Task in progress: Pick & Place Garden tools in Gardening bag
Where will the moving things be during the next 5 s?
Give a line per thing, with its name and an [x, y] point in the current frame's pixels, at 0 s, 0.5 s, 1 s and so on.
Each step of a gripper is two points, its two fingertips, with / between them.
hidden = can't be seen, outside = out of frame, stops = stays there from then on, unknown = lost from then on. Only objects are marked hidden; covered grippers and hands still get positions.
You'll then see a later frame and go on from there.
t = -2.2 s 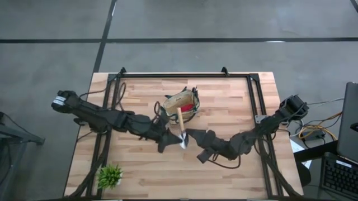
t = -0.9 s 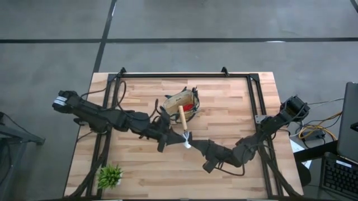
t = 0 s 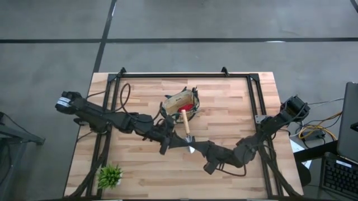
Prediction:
small trowel with wooden handle: [188, 132] [189, 130] [188, 127] [187, 124] [185, 121] [181, 117] [178, 115] [175, 115] stops
robot's left gripper: [188, 144]/[188, 144] [187, 142]/[187, 144] [181, 140]/[180, 146] [182, 130]/[182, 137] [180, 126]/[182, 133] stops
robot's right gripper: [189, 143]/[189, 143] [190, 140]/[190, 140] [193, 134]/[193, 134] [197, 130]/[197, 130] [194, 120]/[194, 120] [187, 114]/[187, 114] [184, 114]/[184, 114] [183, 113]/[183, 113] [183, 113]/[183, 113] [185, 113]/[186, 109] [193, 108]/[195, 101]

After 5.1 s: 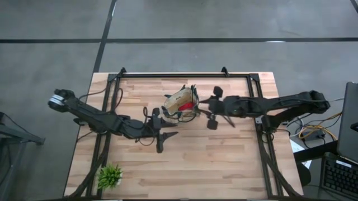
robot's left gripper: [177, 125]/[178, 131] [166, 120]/[167, 126] [157, 119]/[157, 125] [151, 117]/[152, 123] [143, 116]/[143, 121] [139, 115]/[140, 121] stops
robot's right gripper: [196, 109]/[198, 102] [212, 108]/[212, 108] [220, 114]/[220, 114] [225, 119]/[225, 119] [228, 122]/[228, 122] [227, 127]/[227, 127] stops

